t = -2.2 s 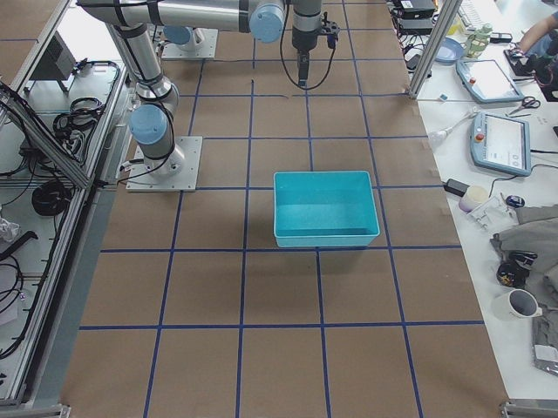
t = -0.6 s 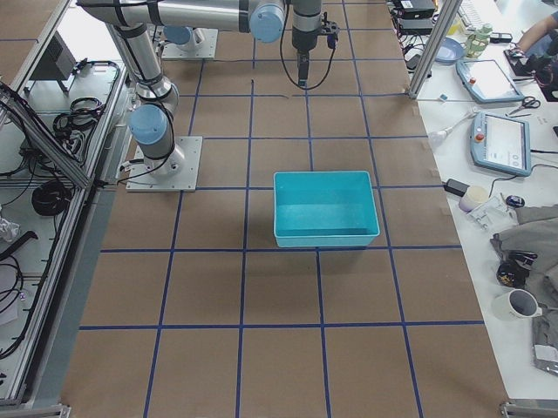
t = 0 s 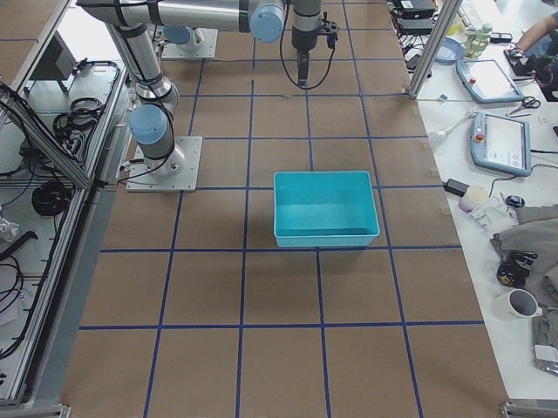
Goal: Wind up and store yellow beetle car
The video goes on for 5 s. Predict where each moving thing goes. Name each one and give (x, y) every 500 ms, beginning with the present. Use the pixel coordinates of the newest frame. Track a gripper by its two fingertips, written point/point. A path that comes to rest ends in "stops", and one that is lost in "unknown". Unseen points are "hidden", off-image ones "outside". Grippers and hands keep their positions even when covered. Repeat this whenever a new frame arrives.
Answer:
robot's left gripper: outside outside outside outside outside outside outside outside outside/(301, 9) (319, 19)/(305, 26) (320, 28)/(304, 30)

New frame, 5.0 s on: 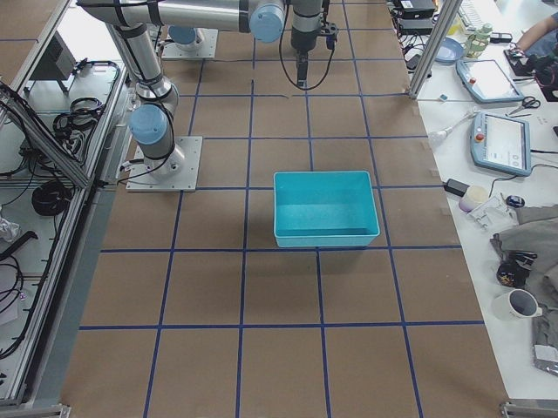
robot's left gripper: (321, 27)/(305, 30) (315, 37)/(298, 37) (314, 40)/(299, 40) (315, 43)/(301, 43) (313, 47)/(299, 47) (314, 44)/(300, 45) (312, 46)/(298, 46) (309, 48)/(299, 48) (309, 48)/(300, 48) (308, 44)/(300, 44) (308, 39)/(300, 39)

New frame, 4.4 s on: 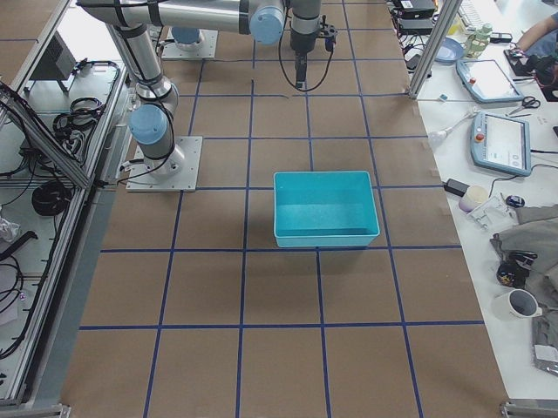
yellow toy car: hidden hidden hidden hidden hidden hidden (307, 66) (311, 105) (315, 129) (319, 153) (322, 169)
robot's left gripper: (309, 45)/(300, 45) (308, 39)/(300, 40) (307, 36)/(299, 36) (307, 35)/(299, 35) (307, 33)/(299, 33) (311, 31)/(295, 32) (313, 29)/(297, 30) (323, 22)/(308, 26) (325, 8)/(315, 15) outside/(317, 1) outside
robot's right gripper: (299, 71)/(299, 88) (298, 71)/(299, 88) (299, 71)/(299, 88) (299, 71)/(299, 88) (299, 71)/(299, 88) (299, 71)/(299, 88) (299, 71)/(299, 88) (299, 71)/(300, 88) (303, 73)/(307, 90) (307, 86)/(324, 99) (312, 115)/(335, 124)

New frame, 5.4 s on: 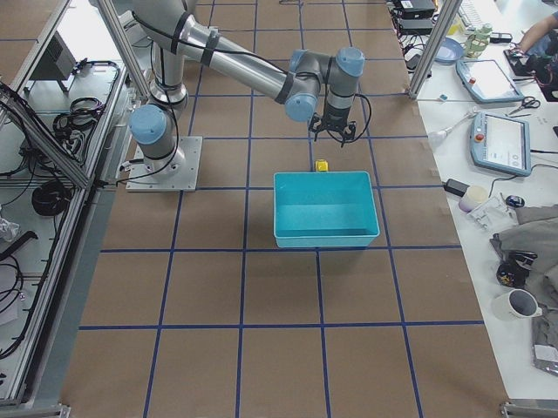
yellow toy car: (322, 169) (322, 169) (322, 169) (322, 168) (322, 168) (327, 157) (336, 140) (338, 152) (328, 183) (319, 207) (316, 214)
robot's right gripper: (316, 139)/(341, 145) (315, 156)/(338, 161) (310, 163)/(332, 167) (308, 165)/(330, 169) (313, 168)/(325, 170) (321, 157)/(333, 159) (331, 134)/(343, 135) (330, 154)/(343, 156) (319, 184)/(332, 187) (313, 200)/(325, 203) (311, 202)/(326, 205)

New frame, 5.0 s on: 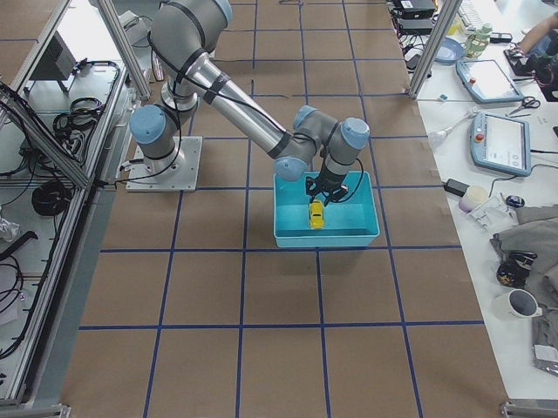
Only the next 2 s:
robot's right gripper: (311, 202)/(324, 206) (308, 183)/(334, 192) (294, 131)/(310, 150) (301, 85)/(300, 105) (302, 72)/(297, 90)

